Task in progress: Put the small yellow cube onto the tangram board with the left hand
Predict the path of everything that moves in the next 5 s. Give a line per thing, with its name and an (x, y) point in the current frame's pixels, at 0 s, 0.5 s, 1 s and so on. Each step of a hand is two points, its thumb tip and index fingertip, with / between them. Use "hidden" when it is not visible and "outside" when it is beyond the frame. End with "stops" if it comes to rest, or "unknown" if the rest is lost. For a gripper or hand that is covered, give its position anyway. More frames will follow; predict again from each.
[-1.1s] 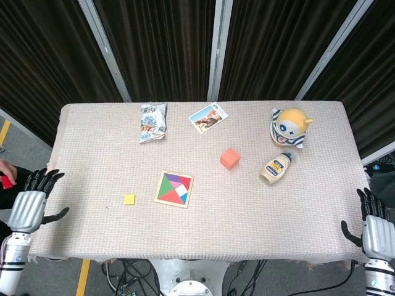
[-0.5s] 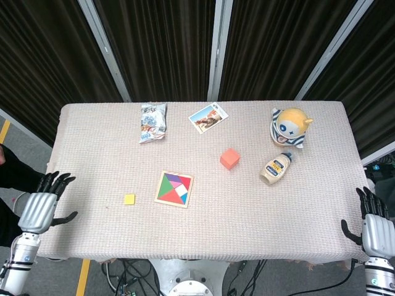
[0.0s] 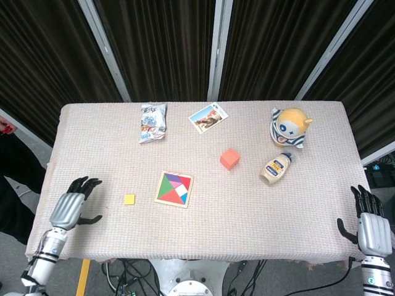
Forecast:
small yellow square block: (130, 199) (130, 199) (130, 199) (130, 199) (130, 199) (130, 199) (130, 199) (136, 195) (154, 192) (170, 190) (179, 191)
left robot hand: (101, 216)/(102, 181) (120, 213)/(122, 179) (127, 212)/(127, 183) (128, 209)/(128, 188) (127, 208)/(127, 193) (127, 207)/(127, 194) (128, 205)/(128, 193) (132, 201)/(134, 190) (149, 197)/(152, 185) (165, 194)/(171, 183) (173, 194)/(182, 183)
right robot hand: (339, 219)/(352, 187) (332, 220)/(342, 187) (331, 220)/(341, 187) (330, 220)/(340, 187) (330, 219)/(340, 187) (331, 219)/(341, 187) (332, 220)/(342, 187) (334, 219)/(344, 187) (336, 219)/(348, 187) stops

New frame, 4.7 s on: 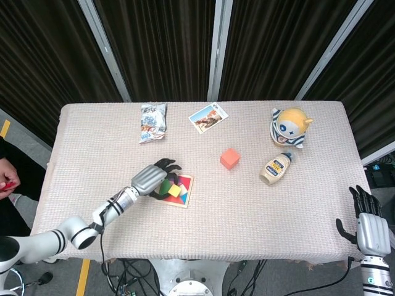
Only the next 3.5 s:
left robot hand: (169, 194)/(177, 184) (176, 193)/(185, 183) (174, 191)/(183, 181) (173, 190)/(183, 180) (173, 191)/(186, 179) (175, 191)/(189, 180) (175, 192)/(191, 180) (171, 185)/(190, 168)

